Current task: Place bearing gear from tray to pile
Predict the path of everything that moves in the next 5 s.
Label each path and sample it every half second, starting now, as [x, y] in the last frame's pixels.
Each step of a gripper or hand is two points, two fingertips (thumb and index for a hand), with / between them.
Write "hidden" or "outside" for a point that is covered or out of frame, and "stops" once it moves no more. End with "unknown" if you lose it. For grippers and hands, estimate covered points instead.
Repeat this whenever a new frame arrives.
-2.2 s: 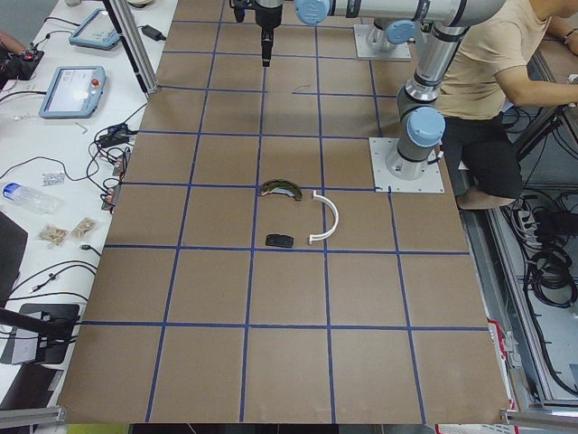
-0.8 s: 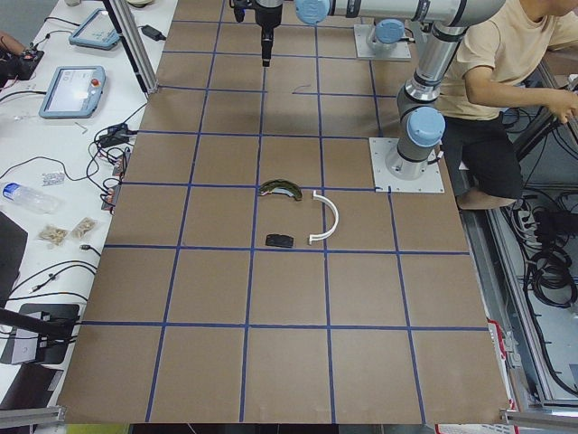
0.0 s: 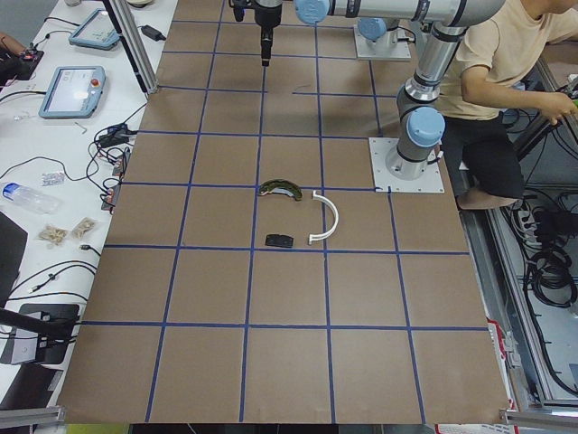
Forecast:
robot's right gripper: outside outside outside outside outside outside outside [275, 28]/[275, 24] [283, 77]/[282, 73] [290, 99]/[289, 96] [274, 89]/[271, 81]

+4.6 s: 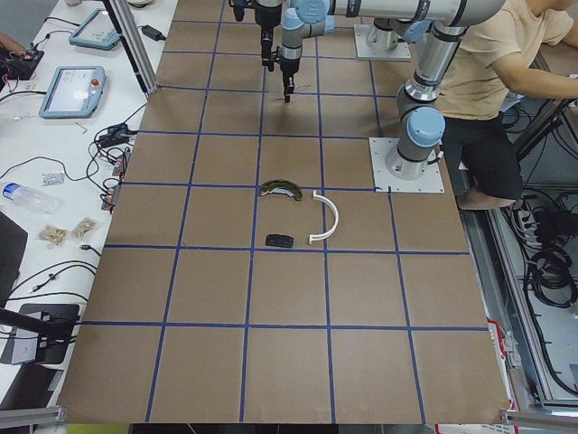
small black bearing gear: [286, 100] [286, 100] [286, 100] [286, 100] [286, 100] [286, 100] [286, 100] [286, 100] [283, 101] [277, 102] [273, 121]
robot's left gripper: [266, 67]/[266, 48] [264, 68]/[265, 49] [272, 75]/[270, 57] [280, 86]/[278, 70] [285, 100]/[284, 85] [289, 106]/[287, 92] [289, 107]/[287, 94] [289, 108]/[287, 96] [288, 105]/[288, 101] [281, 100]/[281, 97] [266, 119]/[266, 114]
robot's right gripper: [288, 101]/[287, 97] [271, 82]/[269, 71] [264, 39]/[262, 27] [269, 5]/outside outside outside outside outside outside stops

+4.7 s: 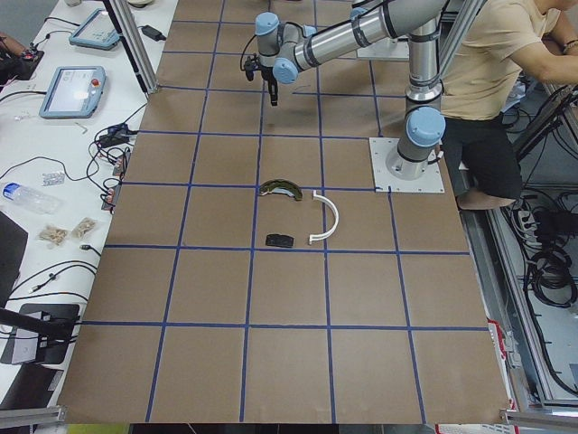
small black bearing gear: [274, 103] [272, 137] [271, 171] [272, 197] [280, 206] [284, 208] stops
small black bearing gear: hidden hidden hidden [250, 21] [258, 50] hidden hidden hidden hidden hidden [283, 109]
robot's left gripper: [275, 106]/[275, 102] [263, 134]/[263, 130] [267, 174]/[267, 169] [279, 203]/[279, 197] [286, 207]/[286, 201] [283, 210]/[285, 192] [271, 184]/[273, 163] [268, 156]/[268, 137] [268, 136]/[266, 119] [272, 114]/[270, 99] [277, 110]/[275, 97]
robot's right gripper: outside outside outside [250, 27]/[248, 24] [262, 62]/[261, 59] [278, 93]/[278, 89] [286, 109]/[286, 105] [278, 105]/[279, 97] [267, 65]/[269, 51] [264, 19]/[267, 6] outside

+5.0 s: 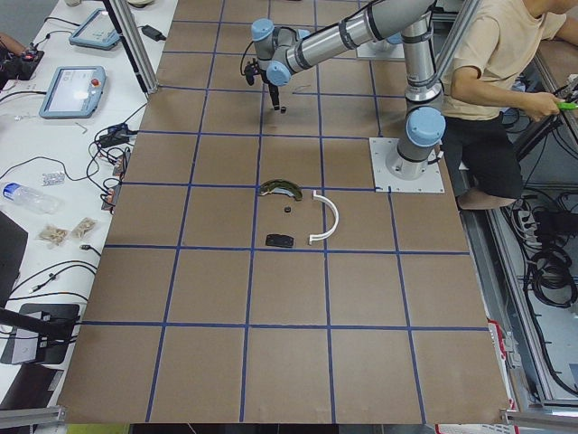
small black bearing gear: [283, 109] [283, 109] [283, 109] [282, 109] [279, 116] [276, 150] [273, 184] [271, 212] [276, 217] [280, 215] [282, 214]
human hand on the left: [560, 101]/[555, 113] [566, 104]/[562, 116] [573, 107]/[569, 120] [576, 109]/[573, 122] outside outside outside [508, 122]/[501, 132] [475, 131]/[467, 139] [466, 139]/[458, 147] [461, 144]/[454, 151]
human hand on the right: outside outside outside outside outside outside outside outside [512, 84]/[515, 93] [494, 133]/[504, 143] [484, 156]/[498, 167]
robot's left gripper: [277, 110]/[275, 97] [285, 113]/[283, 98] [285, 114]/[283, 100] [284, 112]/[284, 106] [276, 112]/[276, 108] [265, 132]/[265, 127] [270, 180]/[271, 174] [279, 213]/[280, 208] [281, 220]/[284, 207] [269, 204]/[275, 182] [254, 132]/[258, 111]

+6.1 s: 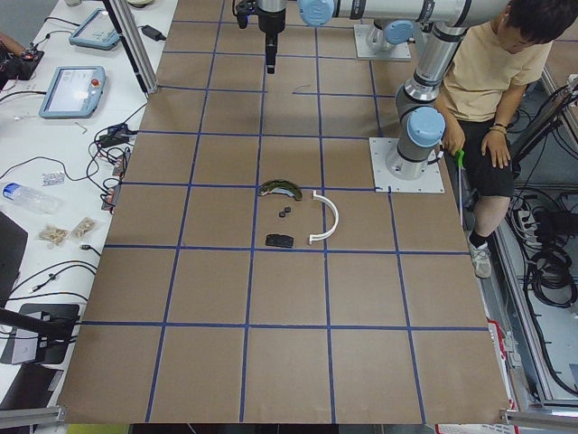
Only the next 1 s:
human hand on the left: [461, 148]/[453, 155] [468, 143]/[461, 151] [475, 138]/[468, 147]
human hand on the right: [482, 155]/[494, 167] [476, 146]/[478, 158] [471, 138]/[464, 149]

